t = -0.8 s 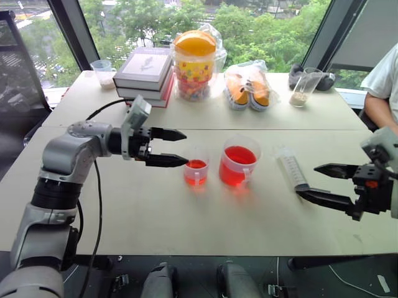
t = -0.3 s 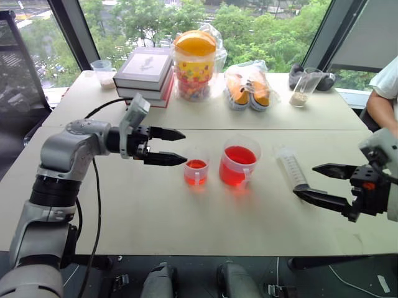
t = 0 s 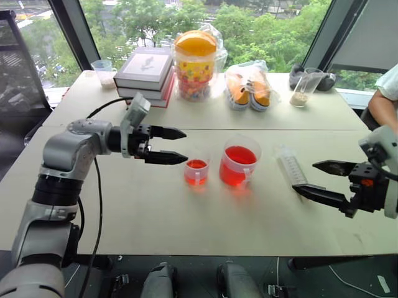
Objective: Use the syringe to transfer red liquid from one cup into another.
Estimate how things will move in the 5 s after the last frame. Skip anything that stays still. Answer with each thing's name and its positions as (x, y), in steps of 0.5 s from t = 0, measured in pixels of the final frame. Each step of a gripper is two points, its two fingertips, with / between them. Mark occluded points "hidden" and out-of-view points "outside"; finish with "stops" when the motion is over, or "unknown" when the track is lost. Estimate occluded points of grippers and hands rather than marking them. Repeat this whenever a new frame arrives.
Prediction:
clear plastic syringe: (292, 170) (292, 170) (292, 170) (293, 170) (291, 155) (279, 141) (261, 133) (247, 128) (244, 132) (245, 132) (247, 129)
left gripper: (187, 135)/(188, 159) (191, 132)/(193, 156) (192, 134)/(196, 159) (190, 136)/(196, 161) (190, 133)/(196, 157) (198, 124)/(204, 149) (211, 113)/(216, 137) (227, 103)/(233, 127) (249, 101)/(255, 116) (257, 103)/(259, 107) (259, 95)/(262, 101)
right gripper: (292, 186)/(312, 165) (290, 165)/(312, 154) (285, 165)/(302, 159) (278, 165)/(286, 162) (273, 146)/(278, 143) (263, 130)/(272, 128) (249, 123)/(265, 121) (237, 118)/(257, 116) (232, 123)/(252, 119) (233, 121)/(255, 118) (235, 119)/(257, 117)

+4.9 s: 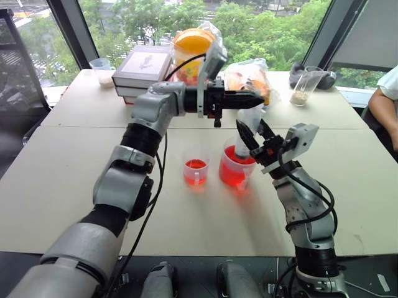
clear plastic syringe: (248, 129) (245, 127) (244, 120) (228, 105) (199, 111) (200, 124) (201, 124) (196, 126) (192, 128) (195, 122) (240, 109)
left gripper: (262, 96)/(265, 101) (249, 92)/(253, 104) (229, 91)/(233, 108) (185, 95)/(191, 110) (171, 81)/(178, 95) (189, 71)/(194, 86) (202, 78)/(205, 91) (200, 84)/(202, 93) (197, 89)/(198, 94) (184, 95)/(186, 106) (174, 109)/(178, 132)
right gripper: (236, 119)/(258, 117) (232, 120)/(254, 117) (231, 116)/(252, 113) (214, 101)/(237, 97) (186, 109)/(207, 103) (188, 121)/(208, 115) (188, 121)/(208, 114) (182, 120)/(203, 114) (177, 119)/(198, 113) (180, 111)/(202, 106) (227, 97)/(244, 93)

